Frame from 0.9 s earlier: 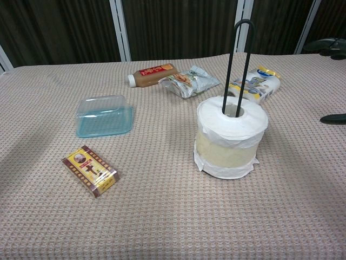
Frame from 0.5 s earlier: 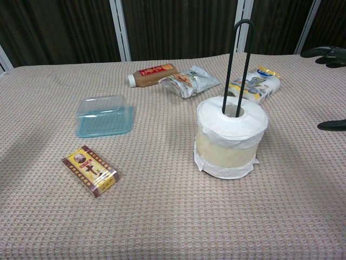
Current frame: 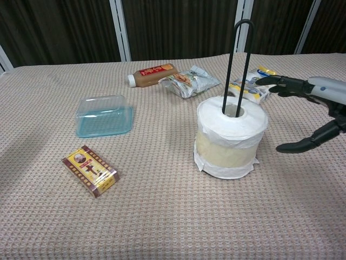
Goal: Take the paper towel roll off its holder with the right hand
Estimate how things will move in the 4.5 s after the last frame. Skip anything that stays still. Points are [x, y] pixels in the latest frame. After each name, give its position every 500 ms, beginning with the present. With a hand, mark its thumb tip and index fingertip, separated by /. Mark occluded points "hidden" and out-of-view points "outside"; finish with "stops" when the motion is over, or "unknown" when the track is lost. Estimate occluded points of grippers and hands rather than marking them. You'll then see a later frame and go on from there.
white paper towel roll: [229, 137] [228, 136] [227, 132] [230, 118] [237, 56] hidden [339, 50] [316, 125] [317, 147] [316, 148]
black wire paper towel holder: [230, 107] [230, 107] [230, 104] [228, 103] [220, 109] stops
right robot hand: [276, 148]/[256, 82] [240, 140]/[231, 77] [231, 132]/[228, 87] [232, 115]/[231, 80] [245, 43]/[262, 10] outside outside [313, 147]/[300, 81] outside outside

